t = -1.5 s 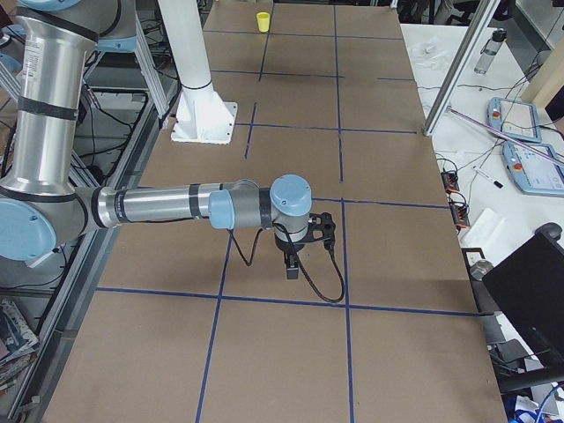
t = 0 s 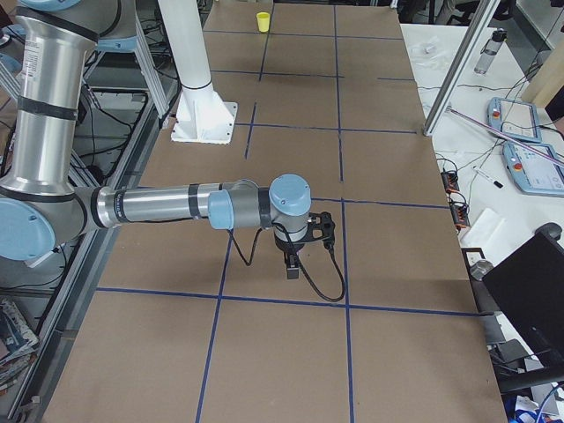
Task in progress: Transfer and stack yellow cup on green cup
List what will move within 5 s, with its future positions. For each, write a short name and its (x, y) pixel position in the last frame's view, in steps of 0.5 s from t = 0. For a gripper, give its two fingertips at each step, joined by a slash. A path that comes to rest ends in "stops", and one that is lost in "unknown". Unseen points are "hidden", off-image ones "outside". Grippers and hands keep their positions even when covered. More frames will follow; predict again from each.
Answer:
robot's left gripper: outside outside outside outside/(289, 0) outside/(277, 4) (279, 0)/(274, 8) (281, 4)/(280, 14) (285, 17)/(290, 29) (282, 21)/(293, 32) (272, 20)/(285, 27) (260, 19)/(275, 22)
robot's right gripper: (289, 244)/(292, 273) (288, 240)/(291, 270) (286, 238)/(288, 268) (285, 237)/(288, 267) (285, 231)/(289, 261) stops

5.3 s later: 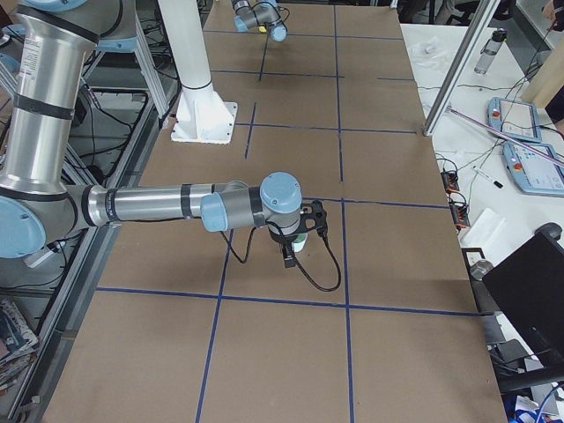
yellow cup: (264, 22) (264, 22) (264, 22) (264, 20) (264, 18) (264, 16) hidden (292, 15) (308, 25) (330, 40) (352, 54)
robot's left gripper: (257, 21)/(272, 21) (256, 21)/(270, 21) (256, 22)/(270, 22) (257, 24)/(270, 24) (256, 23)/(270, 23) (256, 18)/(266, 18) (261, 14)/(271, 16) (280, 15)/(290, 18) (312, 28)/(322, 32) (336, 38)/(343, 44) (349, 55)/(353, 64)
robot's right gripper: (283, 232)/(289, 260) (281, 232)/(286, 261) (281, 232)/(286, 261) (281, 232)/(286, 261) (281, 232)/(286, 261) (281, 230)/(287, 259) (284, 227)/(290, 255) (287, 218)/(296, 245) (294, 202)/(302, 228) (308, 176)/(315, 201) (317, 150)/(324, 174)

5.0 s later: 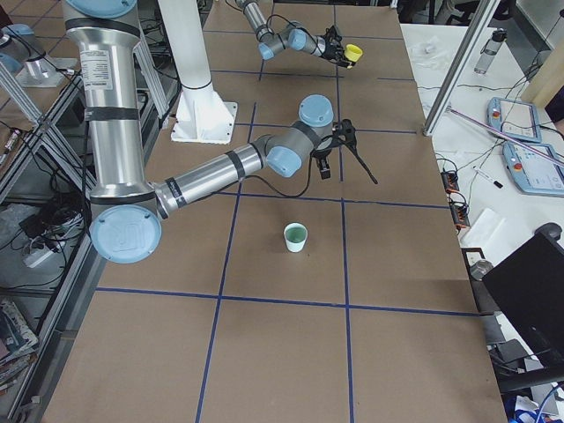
yellow cup: (352, 54) hidden hidden hidden (302, 99) (298, 99) (296, 100) (296, 100) (298, 100) (302, 100) (309, 112)
robot's left gripper: (349, 54)/(353, 62) (341, 74)/(338, 83) (328, 87)/(320, 93) (313, 98)/(303, 103) (306, 102)/(295, 108) (304, 101)/(293, 108) (304, 100)/(293, 107) (304, 100)/(293, 106) (304, 99)/(293, 106) (306, 96)/(292, 105) (306, 95)/(291, 104)
robot's right gripper: (317, 152)/(323, 175) (316, 125)/(321, 147) (314, 99)/(317, 120) (319, 88)/(319, 108) (316, 90)/(316, 108) (307, 91)/(307, 109) (302, 92)/(301, 110) (300, 97)/(300, 109) (300, 101)/(300, 106) (303, 104)/(302, 105) (317, 105)/(317, 106)

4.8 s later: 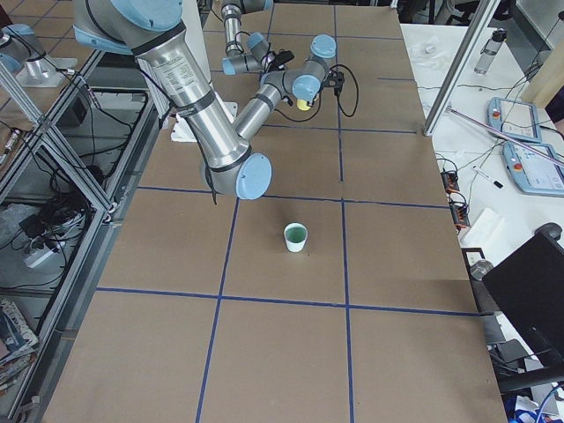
yellow cup: (305, 100) (316, 132) (328, 165) (328, 193) (310, 213) (301, 223) (298, 232) stops
robot's left gripper: (306, 95)/(291, 104) (307, 95)/(292, 104) (308, 93)/(294, 102) (308, 94)/(294, 102) (308, 94)/(295, 103) (308, 94)/(294, 103) (308, 94)/(294, 103) (309, 95)/(295, 104) (311, 99)/(299, 109) (317, 96)/(307, 108) (324, 83)/(315, 96)
robot's right gripper: (309, 104)/(309, 105) (332, 119)/(332, 119) (342, 162)/(341, 163) (322, 206)/(321, 207) (302, 224)/(302, 225) (297, 228)/(297, 229) (297, 230)/(296, 233) (301, 217)/(295, 237) (310, 208)/(303, 231) (318, 208)/(312, 232) (319, 215)/(315, 241)

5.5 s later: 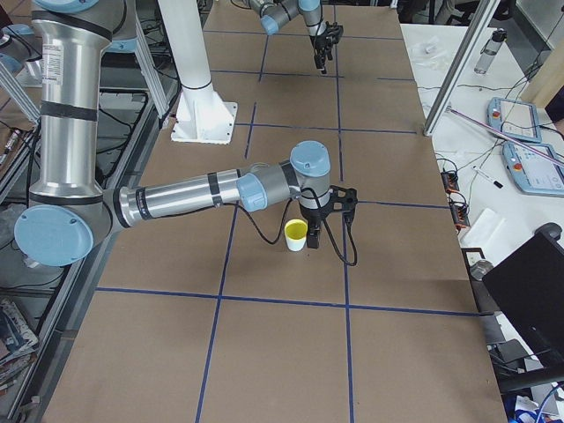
robot's left gripper: (329, 60)/(323, 72) (332, 27)/(329, 37) outside/(323, 7) outside outside outside stops
robot's right gripper: (320, 219)/(315, 245) (320, 221)/(318, 249) (317, 229)/(315, 258) (309, 236)/(307, 265) (301, 240)/(299, 268) (301, 237)/(299, 265) (297, 238)/(296, 266) (294, 239)/(294, 268) (287, 250)/(288, 279) stops

